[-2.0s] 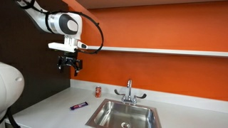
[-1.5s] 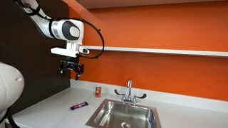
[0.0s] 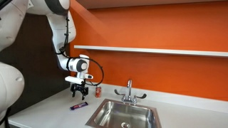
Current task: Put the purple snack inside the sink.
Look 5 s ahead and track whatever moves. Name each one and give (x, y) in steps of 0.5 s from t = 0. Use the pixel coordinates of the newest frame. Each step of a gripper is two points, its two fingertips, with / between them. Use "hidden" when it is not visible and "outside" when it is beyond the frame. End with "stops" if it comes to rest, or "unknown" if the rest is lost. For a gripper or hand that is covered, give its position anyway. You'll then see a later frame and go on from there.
purple snack bar: (79, 106) (79, 106) (79, 106) (79, 106) (79, 106) (79, 106) (79, 106) (80, 106) (81, 102) (83, 98) (87, 98)
gripper: (83, 99)/(74, 97) (83, 104)/(75, 101) (82, 105)/(75, 101) (82, 106)/(77, 102) (83, 107)/(78, 103) (84, 107)/(78, 104) (82, 108)/(80, 106) (82, 107)/(80, 106) (84, 104)/(82, 103) (84, 97)/(82, 96) (88, 98)/(86, 97)

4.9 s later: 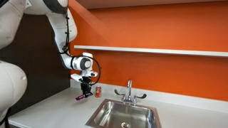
purple snack bar: (84, 96) (92, 101) (100, 105) (106, 109) (106, 109) (109, 111) (112, 113) (114, 115) (114, 120) (115, 123) (115, 124)
gripper: (86, 97)/(84, 96) (94, 102)/(92, 100) (104, 108)/(102, 105) (109, 110)/(107, 108) (109, 110)/(107, 108) (111, 112)/(109, 110) (115, 115)/(112, 113) (116, 117)/(113, 114) (116, 122)/(114, 119) (117, 125)/(114, 122) (117, 127)/(114, 124)

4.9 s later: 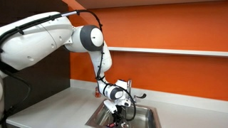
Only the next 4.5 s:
gripper: (117, 126)/(114, 123) (117, 127)/(114, 125) (119, 127)/(114, 122) (122, 120)/(115, 114) (121, 115)/(112, 111) (114, 109)/(104, 107) (107, 108)/(96, 105) (100, 112)/(89, 109) (98, 113)/(86, 110) (98, 113)/(86, 110)

